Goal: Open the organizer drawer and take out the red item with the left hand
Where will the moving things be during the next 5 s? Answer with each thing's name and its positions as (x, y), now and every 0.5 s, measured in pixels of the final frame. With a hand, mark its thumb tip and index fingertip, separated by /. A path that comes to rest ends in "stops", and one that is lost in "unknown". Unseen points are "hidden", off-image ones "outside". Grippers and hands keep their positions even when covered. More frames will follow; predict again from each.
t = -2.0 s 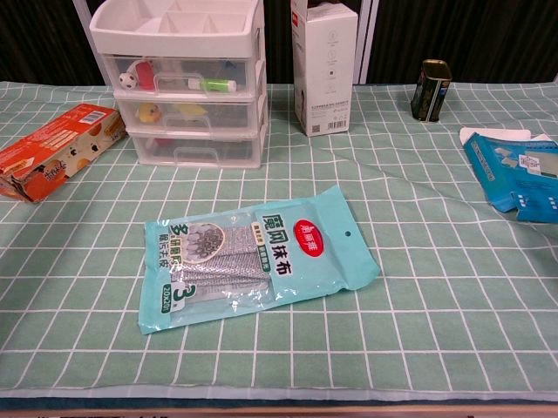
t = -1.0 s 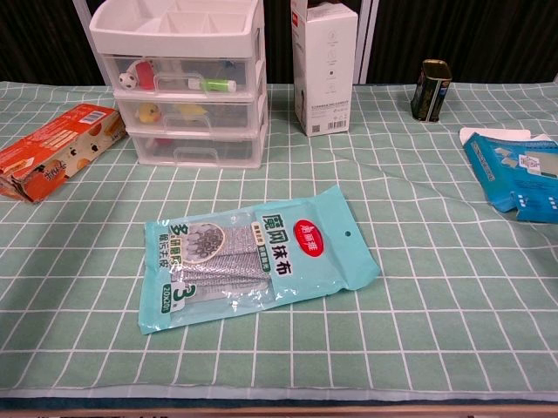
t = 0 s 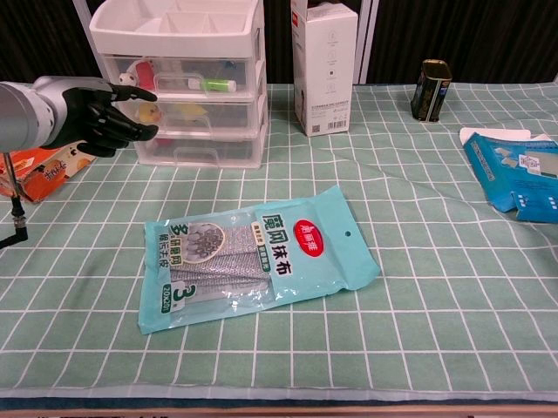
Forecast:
small red stamp: (146, 76) (146, 76) (146, 76) (147, 75) (153, 76) (152, 79) (149, 84) (151, 88) stops
clear plastic drawer: (186, 68) (186, 68) (186, 68) (187, 67) (191, 67) (191, 70) (190, 74) (190, 77) stops
left robot hand: (156, 130)/(156, 98) (181, 118)/(180, 91) (200, 109)/(201, 90) (206, 106)/(206, 91) (212, 109)/(214, 94) (211, 111)/(217, 98) (208, 118)/(216, 103) (191, 123)/(203, 104) (177, 72)/(198, 46) (163, 68)/(182, 50) (156, 90)/(172, 78)

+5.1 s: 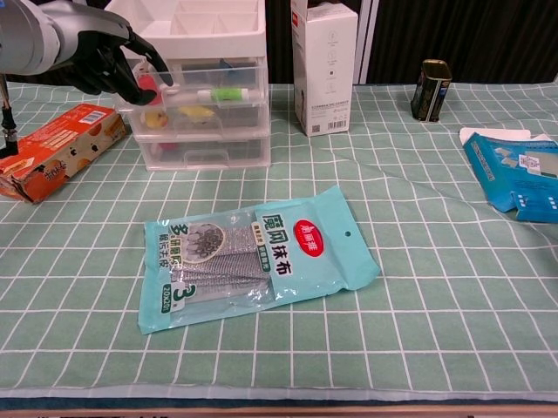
small red stamp: (150, 90) (147, 99) (147, 112) (146, 125) (145, 131) stops
clear plastic drawer: (190, 79) (191, 87) (190, 96) (188, 106) (186, 111) stops
left robot hand: (154, 94)/(170, 84) (154, 101)/(171, 93) (156, 108)/(176, 102) (152, 116)/(174, 109) (148, 111)/(170, 96) (146, 90)/(166, 67) (133, 84)/(163, 57) (136, 99)/(173, 77) (124, 114)/(161, 93) (122, 121)/(157, 103) (124, 123)/(159, 106)

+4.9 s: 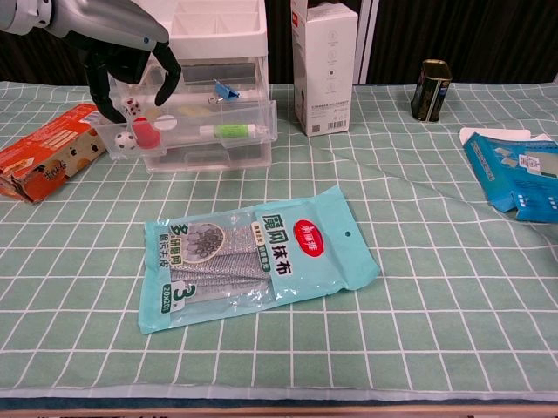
small red stamp: (146, 133) (146, 134) (148, 138) (151, 137) (157, 135) (159, 123) (172, 75) (127, 97) (79, 200) (78, 260) (80, 273)
left robot hand: (123, 121)/(158, 104) (128, 130)/(163, 113) (131, 134)/(165, 121) (135, 133)/(164, 122) (143, 130)/(167, 121) (146, 117)/(166, 112) (157, 69)/(177, 61) (105, 90)/(133, 79) (58, 196)/(85, 185) (61, 259)/(82, 246) (46, 266)/(78, 240)

